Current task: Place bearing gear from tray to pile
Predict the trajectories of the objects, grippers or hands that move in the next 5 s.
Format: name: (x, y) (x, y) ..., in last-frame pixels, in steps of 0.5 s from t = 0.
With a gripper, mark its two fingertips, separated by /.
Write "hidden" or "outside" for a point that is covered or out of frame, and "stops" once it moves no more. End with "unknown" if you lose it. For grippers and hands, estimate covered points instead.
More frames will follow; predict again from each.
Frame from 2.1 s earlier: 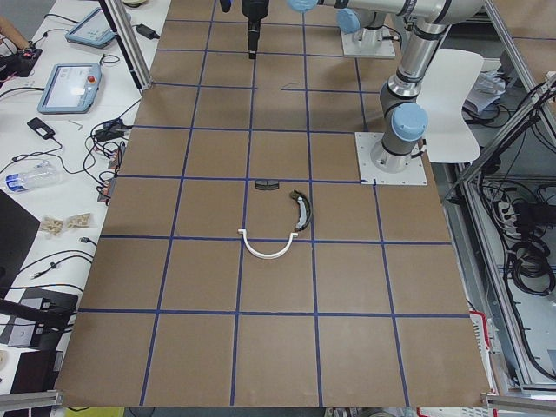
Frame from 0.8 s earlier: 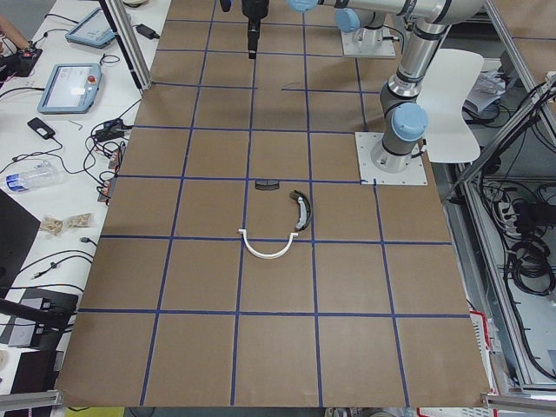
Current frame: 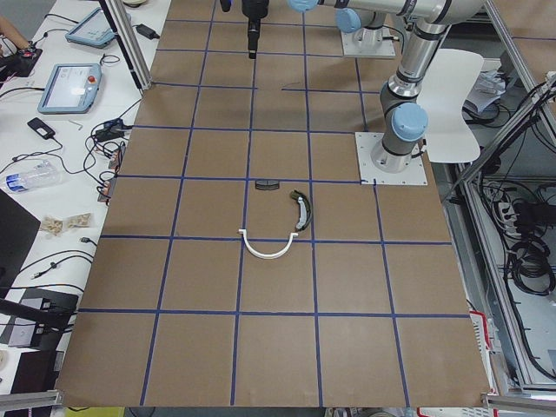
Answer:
small black bearing gear: hidden hidden hidden hidden hidden hidden hidden (239, 44) (254, 69) (261, 80) (264, 85)
robot's left gripper: (252, 59)/(254, 41) (252, 58)/(254, 41) (252, 59)/(254, 41) (252, 59)/(254, 41) (252, 59)/(254, 41) (252, 58)/(254, 41) (253, 58)/(254, 41) (253, 58)/(254, 41) (252, 58)/(254, 40) (251, 68)/(252, 50) (256, 81)/(259, 64)
robot's right gripper: outside outside outside outside outside outside (234, 15)/(234, 12) (241, 45)/(242, 42) (258, 71)/(259, 68) (265, 85)/(266, 82) (269, 89)/(270, 86)

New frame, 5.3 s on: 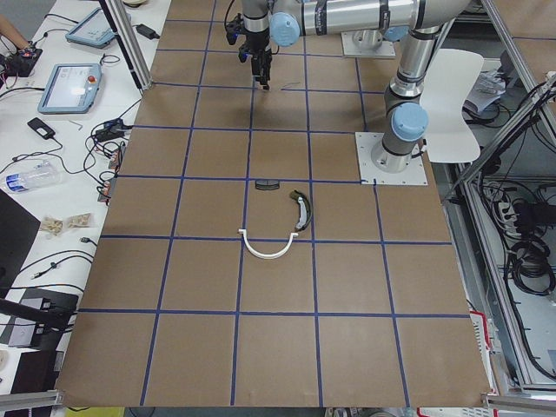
small black bearing gear: (266, 88) (266, 88) (267, 88) (267, 88) (267, 88) (267, 88) (266, 91) (259, 107) (256, 126) (264, 157) (271, 187)
robot's left gripper: (259, 81)/(262, 65) (262, 86)/(265, 69) (267, 87)/(267, 72) (267, 83)/(265, 68) (268, 89)/(266, 76) (268, 93)/(266, 81) (267, 89)/(267, 86) (263, 94)/(262, 90) (254, 134)/(253, 130) (264, 183)/(264, 178) (272, 204)/(272, 199)
robot's right gripper: (268, 89)/(270, 82) (264, 66)/(267, 53) (257, 25)/(260, 14) outside outside outside outside outside outside outside outside

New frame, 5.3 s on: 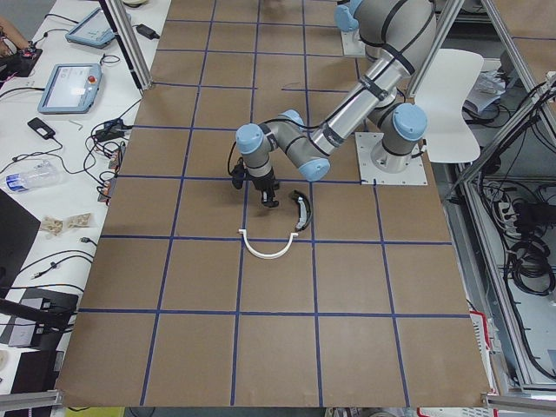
robot's left gripper: (272, 205)/(272, 199) (269, 208)/(270, 189) (262, 186)/(263, 168) (253, 141)/(252, 125) (243, 81)/(245, 65) (245, 62)/(247, 45) stops
robot's right gripper: outside outside outside outside outside outside outside outside outside (260, 11)/(258, 11) (260, 43)/(258, 42)

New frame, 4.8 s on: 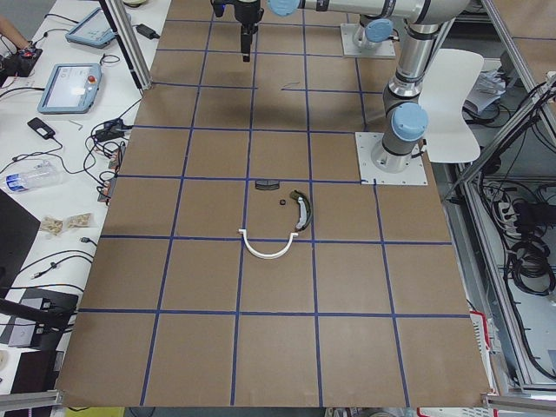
small black bearing gear: hidden hidden (272, 82) (272, 87) (271, 93) (270, 94) (269, 95) stops
robot's left gripper: (247, 62)/(249, 46) (246, 63)/(248, 47) (246, 63)/(249, 47) (246, 64)/(248, 48) (249, 69)/(251, 53) (256, 68)/(257, 53) (265, 80)/(263, 66) (272, 96)/(270, 83) (271, 100)/(269, 87) (272, 96)/(271, 93) (269, 90)/(269, 86)
robot's right gripper: (259, 33)/(257, 32) (266, 64)/(264, 63) (275, 81)/(273, 80) (277, 89)/(275, 88) (277, 90)/(269, 84) (270, 57)/(261, 48) (265, 12)/(264, 3) outside outside outside outside

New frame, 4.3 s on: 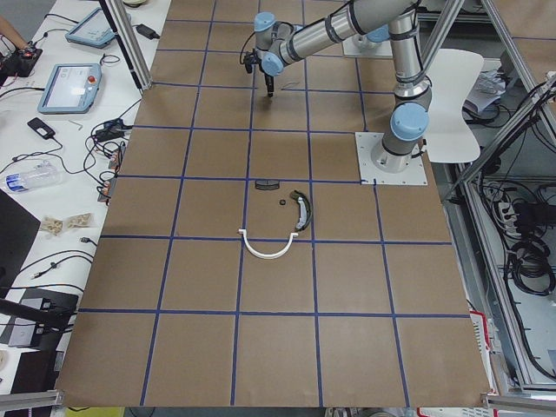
small black bearing gear: (269, 95) (269, 92) (258, 100) (253, 123) (256, 159) (259, 194) (264, 204) stops
robot's left gripper: (271, 97)/(271, 91) (271, 94)/(271, 91) (260, 91)/(260, 87) (248, 132)/(248, 128) (254, 181)/(254, 175) (259, 194)/(259, 189) (259, 201)/(260, 183) (248, 167)/(249, 148) (237, 86)/(237, 69) (252, 60)/(252, 45) (260, 68)/(259, 52)

